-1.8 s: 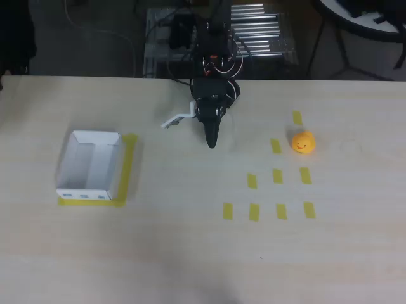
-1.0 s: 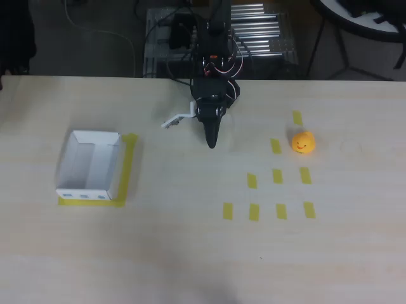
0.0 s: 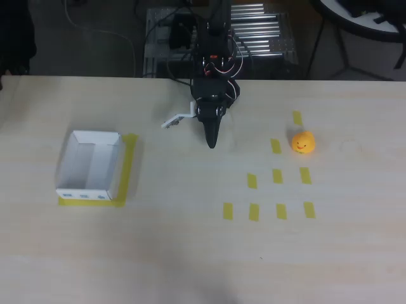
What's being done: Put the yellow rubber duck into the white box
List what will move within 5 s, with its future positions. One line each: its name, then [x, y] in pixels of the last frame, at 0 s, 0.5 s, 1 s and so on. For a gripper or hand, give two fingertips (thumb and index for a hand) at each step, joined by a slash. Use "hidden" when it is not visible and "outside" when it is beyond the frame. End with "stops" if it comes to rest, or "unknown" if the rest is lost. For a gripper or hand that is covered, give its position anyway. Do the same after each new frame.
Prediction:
human hand: outside outside outside outside outside outside outside [1, 120]/[15, 107] [11, 126]/[28, 112] [21, 128]/[39, 115] [28, 132]/[45, 119]
gripper: [212, 148]/[212, 148] [212, 148]/[212, 148] [212, 136]/[212, 136] [218, 119]/[218, 119] [230, 123]/[230, 123] [252, 129]/[257, 131] [260, 136]/[296, 143] [269, 131]/[313, 136] [277, 132]/[322, 135] [279, 134]/[322, 138] [280, 135]/[323, 142]

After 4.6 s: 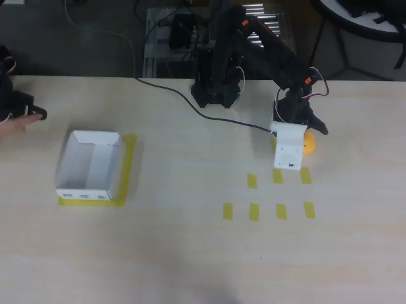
yellow rubber duck: [303, 143] [303, 143] [303, 143] hidden hidden hidden hidden hidden [143, 94] [105, 115] [93, 131]
human hand: [23, 129]/[41, 116] [29, 132]/[46, 120] [36, 136]/[51, 124] [39, 138]/[44, 129] [33, 138]/[37, 127] [7, 131]/[5, 117] outside outside outside outside outside
gripper: [278, 134]/[321, 139] [281, 136]/[324, 143] [287, 140]/[330, 148] [292, 145]/[315, 150] [296, 146]/[310, 149] [302, 150]/[312, 153] [282, 136]/[289, 137] [188, 95]/[188, 91] [135, 106]/[132, 104] [102, 123]/[96, 122] [91, 137]/[84, 137]

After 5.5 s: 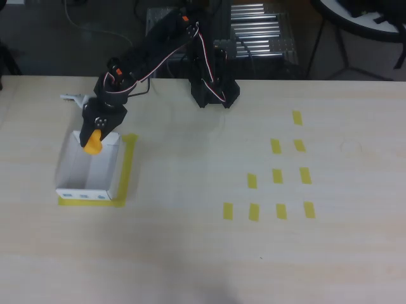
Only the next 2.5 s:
yellow rubber duck: [93, 143] [91, 147] [87, 160] [85, 166] stops
gripper: [92, 146]/[86, 147] [89, 150]/[82, 151] [86, 152]/[76, 153] [87, 153]/[70, 155] [95, 147]/[95, 147] [205, 143]/[205, 143]

